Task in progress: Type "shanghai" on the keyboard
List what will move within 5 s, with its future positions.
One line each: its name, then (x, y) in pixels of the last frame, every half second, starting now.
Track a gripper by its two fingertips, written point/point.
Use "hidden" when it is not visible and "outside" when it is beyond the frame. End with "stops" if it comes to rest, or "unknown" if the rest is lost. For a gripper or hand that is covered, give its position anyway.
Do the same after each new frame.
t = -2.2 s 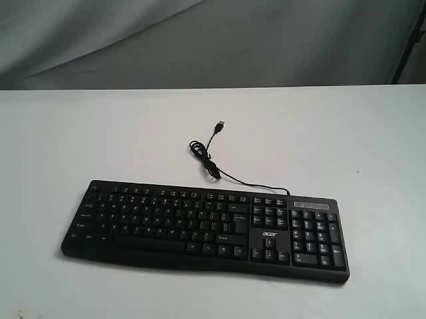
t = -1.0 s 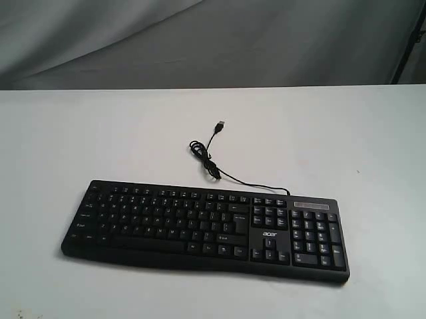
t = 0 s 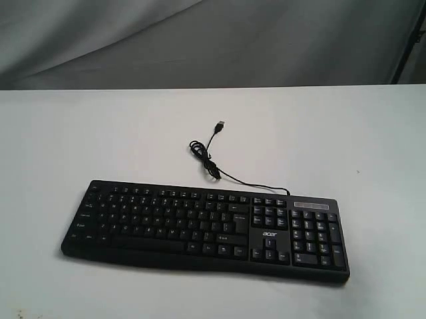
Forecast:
robot's right gripper: outside (184, 99)/(184, 99) (98, 202)/(98, 202) (102, 210)/(102, 210) (107, 215)/(107, 215) (115, 184)/(115, 184) (156, 203)/(156, 203) (154, 211)/(154, 211) (155, 214)/(155, 214) (153, 212)/(153, 212) (102, 199)/(102, 199)

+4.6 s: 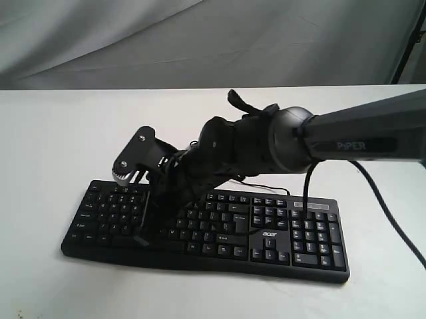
robot's right gripper: (147, 207)/(147, 207) (98, 204)/(98, 204) (89, 208)/(89, 208) (95, 202)/(95, 202) (155, 216)/(155, 216) (154, 227)/(154, 227) (156, 231)/(156, 231) (139, 206)/(139, 206) (139, 215)/(139, 215) (141, 219)/(141, 219) (146, 210)/(146, 210)

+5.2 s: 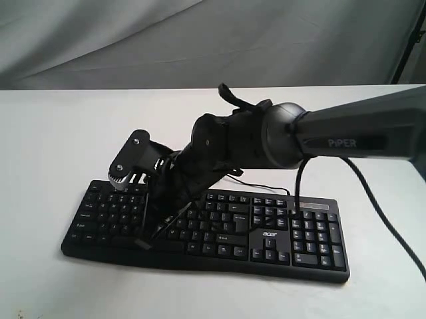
robot's right gripper: (148, 212)/(148, 212) (152, 219)/(152, 219) (110, 193)/(110, 193) (93, 201)/(93, 201) (90, 208)/(90, 208) (94, 215)/(94, 215) (154, 201)/(154, 201) (171, 204)/(171, 204) (173, 210)/(173, 210) (173, 213)/(173, 213) (170, 190)/(170, 190)

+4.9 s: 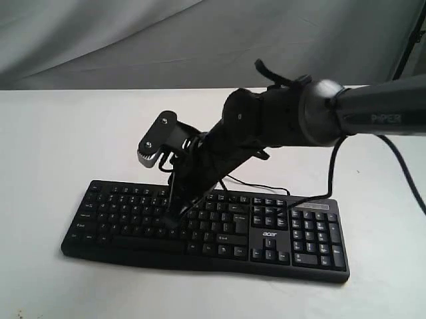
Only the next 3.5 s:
robot's right gripper: (171, 196)/(171, 196) (208, 169)/(208, 169) (258, 90)/(258, 90) outside outside stops

